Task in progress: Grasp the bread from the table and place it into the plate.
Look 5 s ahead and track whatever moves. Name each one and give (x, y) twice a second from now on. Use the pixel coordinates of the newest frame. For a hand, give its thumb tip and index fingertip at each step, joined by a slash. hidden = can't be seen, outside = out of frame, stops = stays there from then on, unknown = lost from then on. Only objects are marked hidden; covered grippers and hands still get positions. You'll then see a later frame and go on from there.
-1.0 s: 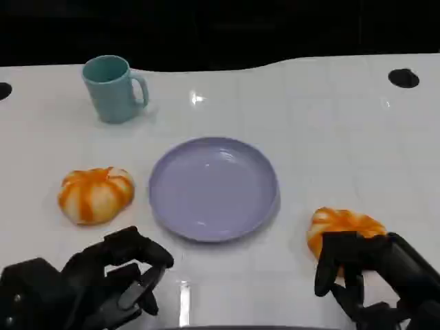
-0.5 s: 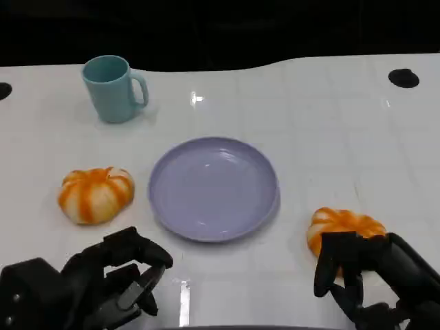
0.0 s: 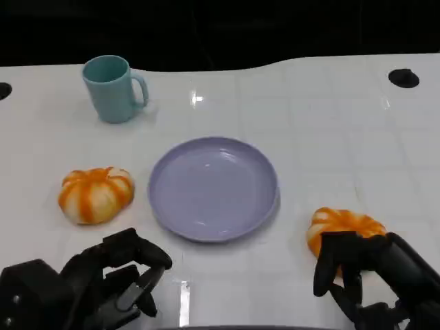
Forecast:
orange striped bread roll: (346, 241) (346, 241) (346, 241) (346, 241) (345, 239) (339, 228) (327, 208) (315, 187) (291, 175) (250, 173) (209, 172)
left robot hand: (163, 270)/(170, 266) (162, 270)/(170, 267) (165, 269)/(173, 265) (168, 267)/(177, 264) (171, 265)/(179, 262) (171, 264)/(180, 261) (173, 264)/(181, 261) (174, 263)/(182, 261) (175, 264)/(183, 261) (175, 267)/(184, 263) (175, 269)/(184, 265)
right robot hand: (329, 285)/(318, 294) (325, 276)/(299, 247) (349, 289)/(312, 206) (353, 293)/(314, 210) (348, 281)/(316, 213) (334, 264)/(312, 206) (321, 242)/(302, 192) (308, 221)/(292, 178) (284, 206)/(270, 166) (246, 202)/(227, 157) (208, 197)/(185, 148)

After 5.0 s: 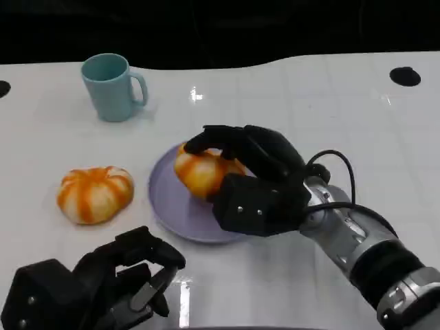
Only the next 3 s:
orange striped bread roll: (209, 172) (190, 203) stops
right robot hand: (208, 197)/(185, 148) (208, 204)/(188, 152) (232, 214)/(210, 157) (272, 238)/(250, 196) (312, 264)/(294, 255) (332, 280)/(317, 286) (335, 289)/(322, 295)

